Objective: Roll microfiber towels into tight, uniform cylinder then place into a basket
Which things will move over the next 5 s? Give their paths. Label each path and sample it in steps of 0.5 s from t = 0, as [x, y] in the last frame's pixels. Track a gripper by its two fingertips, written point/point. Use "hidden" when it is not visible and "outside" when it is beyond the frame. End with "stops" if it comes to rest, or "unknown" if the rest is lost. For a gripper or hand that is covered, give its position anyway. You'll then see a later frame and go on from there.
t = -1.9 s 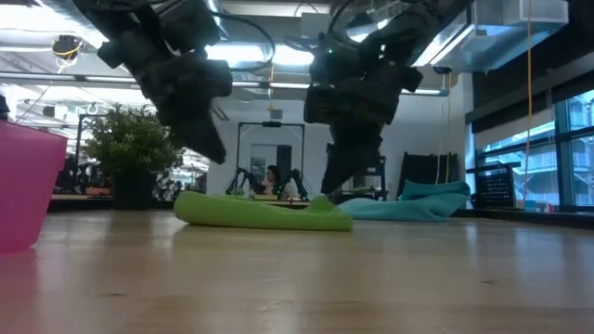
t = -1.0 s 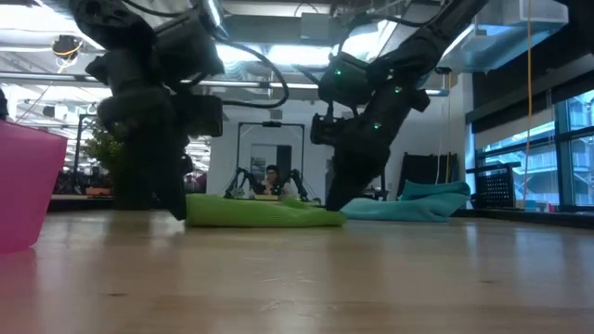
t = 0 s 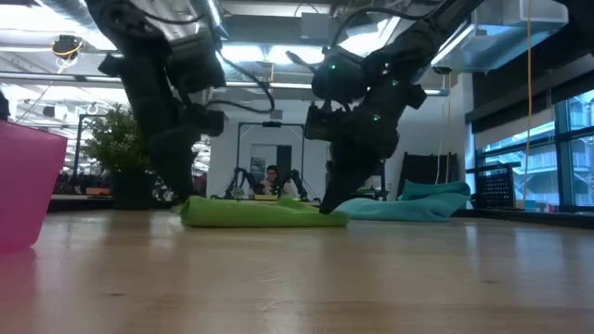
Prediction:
robot's left gripper: [191, 206]/[193, 207] [195, 220]/[196, 219] [223, 162]/[225, 158] [204, 207]/[205, 207] [206, 215]/[206, 213] [209, 163]/[209, 158] [201, 129]/[202, 123] stops
robot's right gripper: [324, 209]/[322, 211] [322, 210]/[323, 209] [309, 167]/[309, 169] [316, 215]/[315, 216] [307, 215]/[307, 215] [327, 172]/[322, 172] [330, 178]/[320, 177] [327, 191]/[317, 189] [317, 182]/[303, 181] [335, 203]/[313, 197] [335, 219]/[313, 209]

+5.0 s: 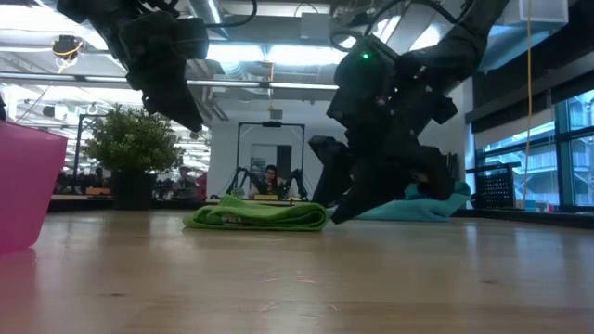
green microfiber towel: [256, 214] [259, 214] [258, 211] [256, 203] [254, 197] [259, 201] [260, 201] [260, 201] [261, 202] [263, 203] [269, 208]
robot's left gripper: [200, 129]/[200, 124] [201, 129]/[201, 123] [201, 129]/[201, 123] [200, 129]/[200, 124] [200, 129]/[200, 124] [201, 135]/[201, 129] [221, 123]/[223, 113] [214, 168]/[208, 163] [209, 201]/[201, 201] [226, 189]/[224, 189] [226, 200]/[225, 200]
robot's right gripper: [335, 219]/[313, 209] [325, 220]/[310, 209] [315, 211]/[314, 211] [297, 177]/[297, 177] [300, 183]/[300, 183] [301, 185]/[301, 185] [301, 185]/[301, 185] [300, 185]/[300, 185] [300, 185]/[300, 185] [308, 192]/[308, 192] [323, 203]/[323, 203]

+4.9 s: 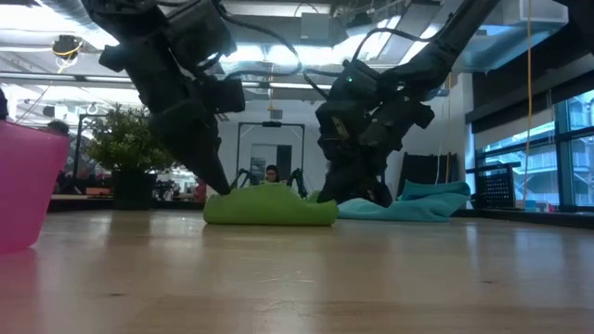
robot's left gripper: [228, 194]/[228, 194] [220, 220]/[218, 223] [218, 224]/[216, 226] [217, 224]/[216, 227] [217, 223]/[216, 225] [228, 176]/[227, 173] [220, 167]/[219, 163] stops
robot's right gripper: [322, 202]/[322, 202] [321, 203]/[325, 208] [311, 176]/[318, 186] [310, 168]/[313, 176] [311, 210]/[314, 216] [311, 210]/[314, 216] [304, 202]/[311, 210] [303, 160]/[306, 170] [322, 180]/[311, 177] [316, 222]/[307, 214] [314, 223]/[312, 221]

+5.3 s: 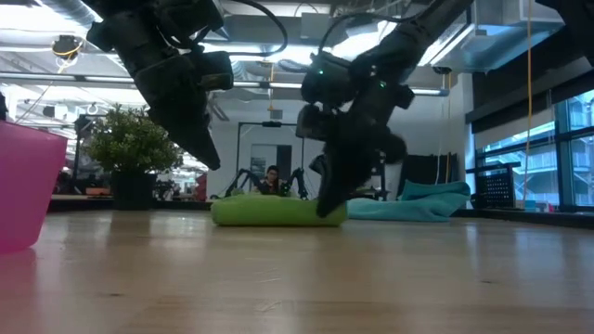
green microfiber towel: [278, 211] [283, 204] [283, 204] [283, 204] [282, 203] [286, 201] [288, 200] [286, 202] [285, 203] stops
robot's left gripper: [218, 167]/[218, 163] [219, 167]/[218, 163] [221, 164]/[219, 159] [241, 181]/[241, 182] [245, 197]/[246, 198] [263, 181]/[263, 181] [250, 197]/[250, 197] [266, 188]/[266, 188] [235, 184]/[235, 184] [228, 175]/[228, 175] [235, 189]/[235, 189]
robot's right gripper: [319, 212]/[319, 212] [321, 193]/[321, 194] [319, 196]/[320, 198] [317, 192]/[317, 193] [315, 191]/[316, 193] [315, 191]/[315, 192] [314, 195]/[315, 197] [314, 196]/[315, 197] [319, 176]/[320, 178] [330, 175]/[331, 177] [332, 200]/[333, 201]

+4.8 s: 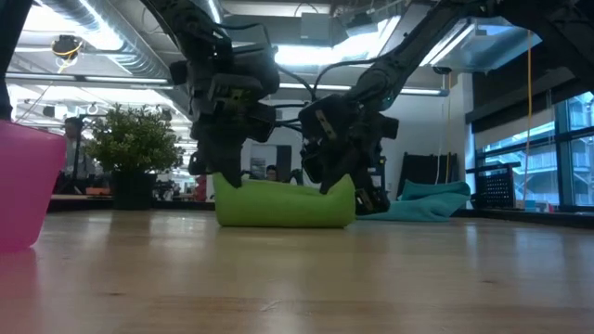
robot's left gripper: [232, 187]/[232, 187] [237, 212]/[237, 212] [235, 219]/[235, 219] [235, 220]/[235, 220] [236, 220]/[236, 220] [236, 220]/[236, 220] [236, 220]/[236, 220] [236, 220]/[241, 213] [249, 156]/[252, 150] [241, 138]/[240, 135] [214, 144]/[212, 142]
robot's right gripper: [331, 196]/[332, 198] [332, 207]/[333, 208] [326, 193]/[331, 203] [321, 184]/[332, 199] [330, 143]/[334, 158] [321, 183]/[323, 194] [324, 206]/[326, 215] stops

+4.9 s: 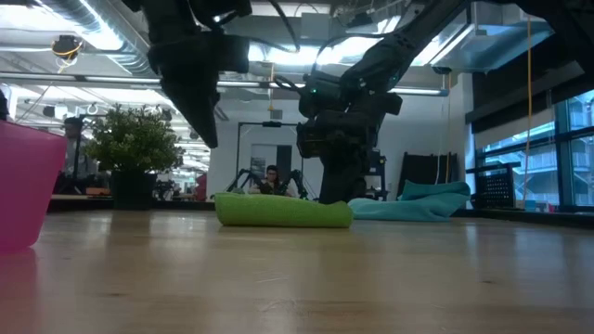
green microfiber towel: [283, 211] [279, 209] [287, 212] [289, 212] [289, 212] [289, 212] [287, 212] [285, 209] [286, 206] [294, 205] [292, 203]
robot's left gripper: [214, 146]/[213, 144] [215, 143]/[214, 140] [218, 130]/[217, 127] [218, 124]/[217, 120] stops
robot's right gripper: [323, 207]/[325, 215] [315, 193]/[319, 200] [311, 179]/[315, 185] [353, 144]/[350, 151] [362, 169]/[347, 174] [360, 199]/[344, 197] [357, 234]/[345, 229] [347, 223]/[346, 223] [335, 166]/[335, 166] [345, 194]/[345, 195] [337, 183]/[337, 183]

